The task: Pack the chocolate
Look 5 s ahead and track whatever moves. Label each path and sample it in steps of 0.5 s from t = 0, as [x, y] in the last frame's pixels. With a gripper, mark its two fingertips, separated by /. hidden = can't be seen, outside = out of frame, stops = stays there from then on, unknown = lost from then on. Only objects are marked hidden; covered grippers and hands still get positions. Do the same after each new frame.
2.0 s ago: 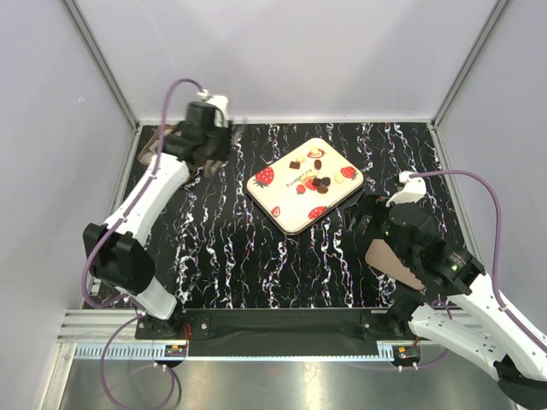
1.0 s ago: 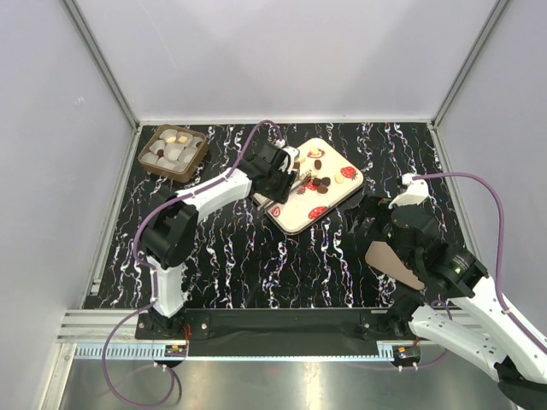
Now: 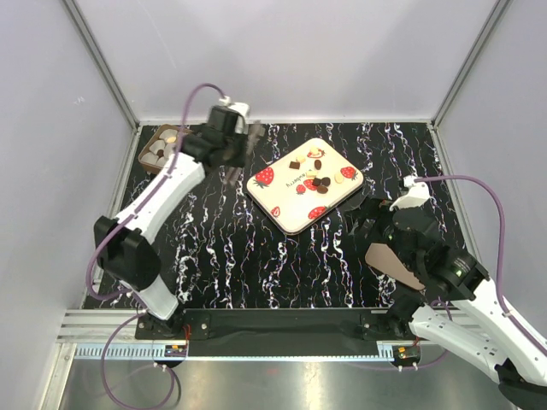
metal tongs: [244, 154] [179, 162] [174, 167] [173, 168] [171, 163] [196, 152] [275, 181] [300, 208] [303, 207] [302, 205] [293, 197]
robot's left gripper: [239, 159]/[245, 160] [174, 161]/[181, 160] [170, 170]/[176, 168] [170, 171]/[176, 170] [167, 169]/[177, 167] [195, 153]/[207, 152] [274, 186]/[285, 190] [291, 208]/[303, 214] [296, 206]/[307, 212] [298, 207]/[306, 211] [293, 199]/[300, 202]

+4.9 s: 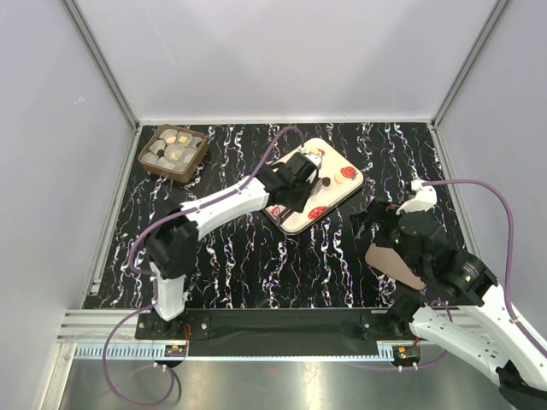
metal tongs: [299, 202] [249, 163] [197, 159] [185, 165] [185, 169] [185, 168] [191, 168] [234, 180] [276, 191] [305, 198] [304, 200]
round brown chocolate: [318, 184] hidden hidden hidden hidden hidden hidden hidden hidden [190, 158] [190, 158]
robot's left gripper: [294, 203]/[301, 206] [245, 168]/[252, 169] [185, 162]/[192, 160] [182, 168]/[189, 166] [182, 174]/[189, 172] [180, 172]/[190, 170] [179, 167]/[189, 164] [245, 170]/[257, 172] [291, 205]/[301, 210] [297, 198]/[308, 203] [296, 198]/[307, 203]

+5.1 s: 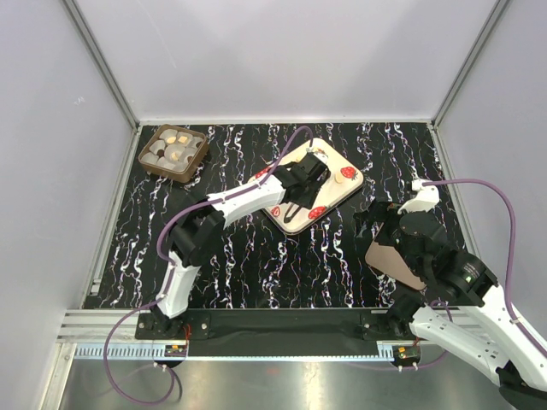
metal tongs: [304, 201] [288, 197] [240, 183] [192, 169] [172, 165] [164, 164] [156, 164] [155, 165] [154, 163] [163, 159] [223, 165]
robot's left gripper: [297, 198]/[308, 203] [297, 200]/[304, 204] [293, 189]/[300, 191] [203, 164]/[211, 163] [157, 175]/[165, 172] [153, 172]/[160, 170] [149, 167]/[157, 164] [149, 172]/[158, 169] [146, 169]/[156, 167] [144, 166]/[155, 163] [207, 158]/[219, 159]
robot's right gripper: [355, 214]/[387, 218] [355, 214]/[386, 218] [355, 214]/[386, 219] [353, 218]/[383, 222] [340, 220]/[369, 223] [335, 217]/[364, 219] stops

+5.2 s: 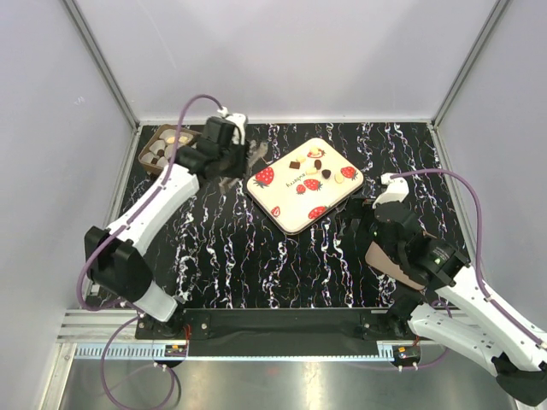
metal tongs: [244, 167] [277, 179] [291, 184] [292, 185] [294, 186] [293, 185] [290, 182] [289, 182] [290, 185] [289, 185] [256, 172]
robot's left gripper: [236, 169]/[248, 170] [274, 189]/[286, 193] [284, 181]/[296, 187] [285, 183]/[296, 188] [288, 184]/[298, 189] [289, 188]/[297, 193] [286, 185]/[294, 189] [282, 182]/[291, 187] [285, 185]/[294, 190] [287, 187]/[293, 190] [269, 170]/[274, 173]
robot's right gripper: [336, 215]/[366, 216] [339, 216]/[369, 217] [343, 215]/[374, 217] [344, 215]/[375, 217] [344, 215]/[375, 217] [344, 215]/[375, 217] [346, 215]/[376, 217] stops

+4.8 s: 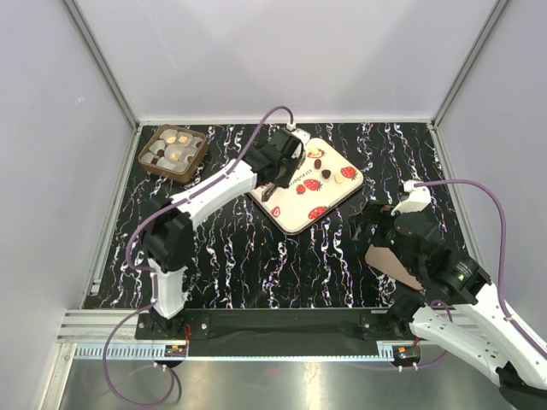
metal tongs: [284, 178] [198, 159] [172, 172] [173, 175] [172, 174] [186, 173] [226, 176] [266, 180] [285, 182] stops
robot's left gripper: [279, 177]/[285, 180] [195, 158]/[201, 158] [167, 176]/[173, 175] [168, 179]/[175, 178] [164, 177]/[173, 175] [164, 171]/[173, 169] [230, 156]/[240, 158] [269, 177]/[281, 182] [273, 181]/[287, 187] stops
robot's right gripper: [349, 217]/[380, 220] [343, 216]/[373, 218] [334, 215]/[365, 216] [334, 215]/[364, 215] [333, 215]/[363, 215] [333, 215]/[363, 215] [334, 215]/[364, 215] [337, 215]/[367, 217] stops

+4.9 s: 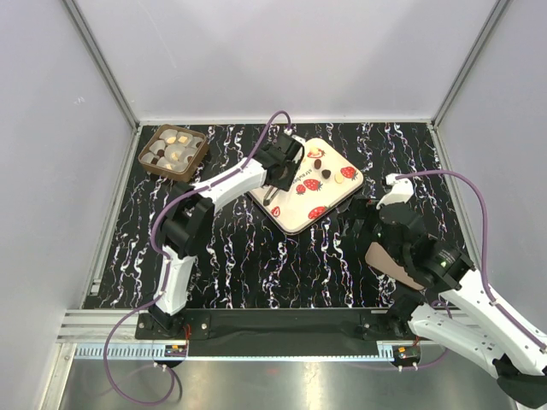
metal tongs: [282, 184] [278, 175] [255, 169] [228, 173] [200, 176] [177, 179] [178, 179] [177, 176] [177, 169] [185, 163] [206, 164]
robot's left gripper: [276, 182]/[285, 186] [273, 175]/[280, 178] [250, 168]/[258, 171] [181, 175]/[190, 175] [169, 181]/[179, 181] [171, 181]/[180, 180] [171, 181]/[182, 180] [170, 179]/[182, 179] [168, 176]/[180, 175] [174, 166]/[186, 165] [199, 173]/[213, 172]

